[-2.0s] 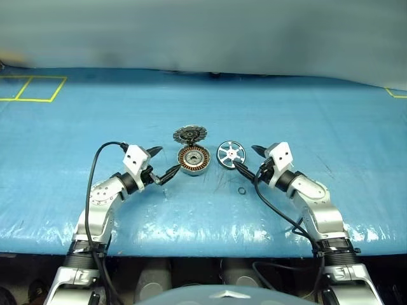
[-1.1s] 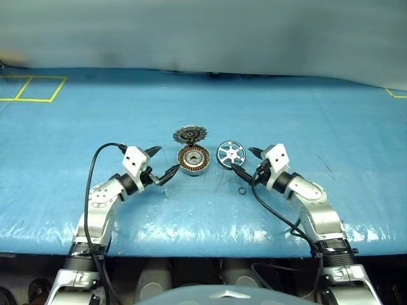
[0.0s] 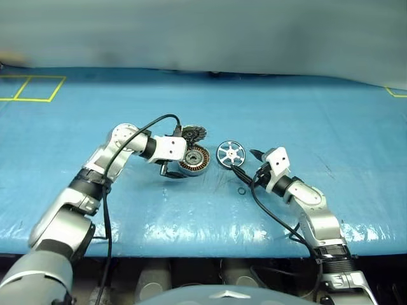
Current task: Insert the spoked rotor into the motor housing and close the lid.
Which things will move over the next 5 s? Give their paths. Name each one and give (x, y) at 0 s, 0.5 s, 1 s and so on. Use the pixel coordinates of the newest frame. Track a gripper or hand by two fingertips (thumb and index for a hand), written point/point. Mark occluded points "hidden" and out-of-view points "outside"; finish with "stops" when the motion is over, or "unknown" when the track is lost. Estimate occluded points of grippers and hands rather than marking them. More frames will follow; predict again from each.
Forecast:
motor housing with copper coils: (194, 159) (194, 159) (194, 159) (194, 159) (194, 159) (193, 159) (191, 158) (191, 159) (194, 161) (189, 150) (189, 140)
round metal motor lid: (190, 134) (190, 134) (190, 134) (189, 132) (189, 133) (187, 133) (184, 131) (186, 134) (194, 134) (181, 132) (181, 122)
left gripper: (191, 150)/(188, 177) (199, 154)/(187, 179) (198, 155)/(186, 179) (195, 152)/(181, 176) (195, 154)/(181, 179) (194, 155)/(186, 173) (193, 155)/(185, 173) (191, 156)/(181, 174) (192, 157)/(179, 181) (186, 153)/(177, 178) (178, 148)/(173, 173)
right gripper: (231, 165)/(249, 150) (237, 166)/(257, 154) (239, 165)/(260, 152) (237, 163)/(259, 151) (237, 163)/(259, 151) (238, 165)/(259, 151) (239, 166)/(260, 154) (239, 166)/(260, 154) (238, 165)/(259, 153) (236, 165)/(257, 153) (234, 165)/(254, 152)
human hand: outside outside outside outside outside (247, 131)/(241, 131) (198, 150)/(199, 139) (195, 154)/(199, 145) (204, 159)/(209, 163) (194, 141)/(191, 134) (251, 141)/(247, 133)

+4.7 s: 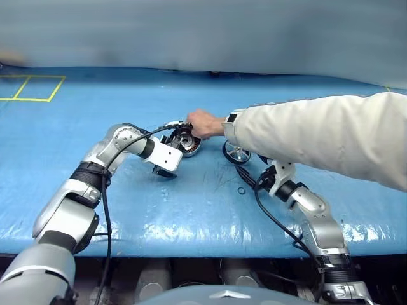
motor housing with copper coils: (187, 142) (190, 138) (191, 137) (191, 137) (191, 137) (190, 137) (188, 136) (187, 134) (188, 138) (189, 154) (193, 173)
round metal motor lid: (178, 126) (183, 119) (184, 116) (184, 116) (184, 116) (184, 117) (179, 117) (174, 118) (177, 120) (179, 135) (186, 150)
left gripper: (184, 150)/(177, 176) (173, 146)/(170, 171) (179, 137)/(175, 162) (189, 131)/(182, 154) (189, 132)/(181, 155) (188, 133)/(182, 154) (188, 135)/(184, 149) (185, 136)/(182, 148) (185, 139)/(180, 150) (184, 156)/(178, 166) (184, 172)/(178, 184)
right gripper: (235, 165)/(255, 152) (233, 165)/(253, 152) (233, 165)/(253, 152) (235, 167)/(256, 155) (237, 168)/(258, 157) (238, 169)/(260, 158) (239, 170)/(261, 159) (239, 169)/(261, 158) (238, 168)/(260, 157) (236, 168)/(258, 157) (232, 170)/(254, 157)
human hand: (192, 134)/(187, 123) (291, 145)/(287, 140) outside (402, 216)/(404, 209) (402, 217)/(404, 210) (400, 216)/(404, 210) stops

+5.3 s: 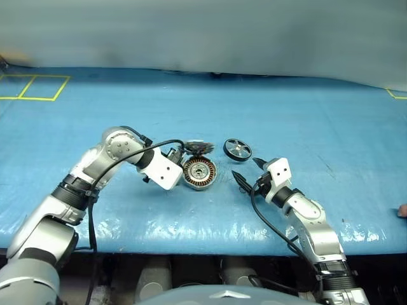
round metal motor lid: (196, 147) (196, 156) (196, 154) (195, 154) (193, 142) stops
small dark ring washer: (242, 191) (242, 191) hidden hidden (240, 190) (240, 190) (240, 190) (240, 190) (242, 189) (228, 171) (205, 169)
left gripper: (186, 170)/(179, 183) (185, 169)/(180, 182) (183, 167)/(185, 182) (181, 169)/(186, 181) (183, 175)/(188, 187) (186, 171)/(191, 183) (185, 166)/(191, 178) (183, 169)/(189, 180) (181, 173)/(186, 184) stops
right gripper: (231, 170)/(252, 158) (228, 170)/(246, 158) (212, 172)/(220, 164) (193, 166)/(199, 158) (187, 144)/(193, 138) (194, 143)/(199, 135) (228, 167)/(235, 161) (237, 183)/(246, 176) (237, 191)/(244, 185) (224, 173)/(230, 167) (202, 172)/(207, 165)

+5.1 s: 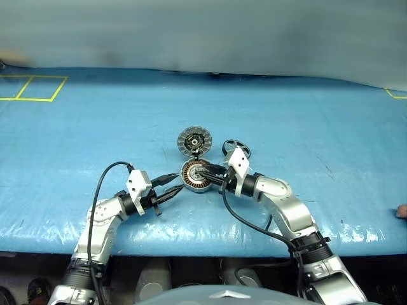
right gripper: (197, 172)/(202, 165) (195, 174)/(200, 167) (194, 174)/(198, 168) (193, 174)/(198, 168) (191, 178)/(198, 166) (190, 172)/(195, 165) (191, 168)/(194, 165) (204, 164)/(207, 161) (244, 148)/(248, 143) (242, 155)/(246, 151) (240, 157)/(243, 153)

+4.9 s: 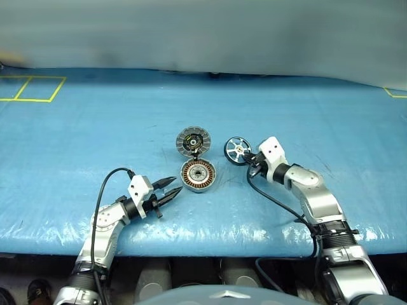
round metal motor lid: (193, 141) (193, 141) (193, 141) (193, 141) (193, 141) (193, 141) (193, 141) (194, 143) (196, 145) (198, 148) (201, 170)
spoked rotor: (238, 151) (228, 150) (203, 163) (203, 167) (198, 173) stops
left gripper: (177, 177)/(183, 186) (178, 178)/(184, 187) (180, 178)/(186, 187) (180, 178)/(186, 187) (179, 178)/(185, 187) (179, 177)/(185, 187) (174, 174)/(180, 182) (174, 163)/(180, 169) (184, 150)/(188, 154) (195, 137)/(196, 140) (209, 167)/(210, 170)
right gripper: (242, 157)/(245, 153) (233, 158)/(237, 154) (211, 169)/(213, 166) (211, 172)/(213, 169) (209, 177)/(213, 168) (204, 170)/(206, 167) (198, 171)/(200, 169) (200, 170)/(202, 168) (205, 173)/(207, 171) (209, 177)/(211, 174) (223, 173)/(224, 171)

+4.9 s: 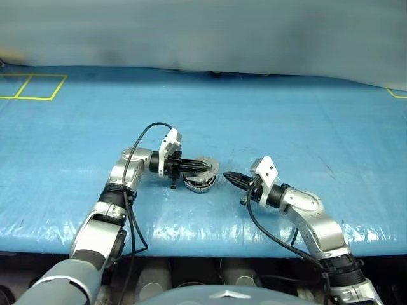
left gripper: (210, 166)/(211, 168) (206, 175)/(207, 177) (196, 164)/(197, 166) (187, 174)/(189, 176) (184, 179)/(185, 181) (182, 180)/(184, 182) (182, 182)/(183, 184) (181, 182)/(183, 184) (180, 180)/(181, 182) (182, 173)/(183, 175) (184, 172)/(185, 174)
right gripper: (223, 174)/(225, 172) (220, 169)/(222, 167) (213, 162)/(215, 160) (195, 170)/(209, 153) (191, 178)/(204, 158) (191, 177)/(203, 159) stops

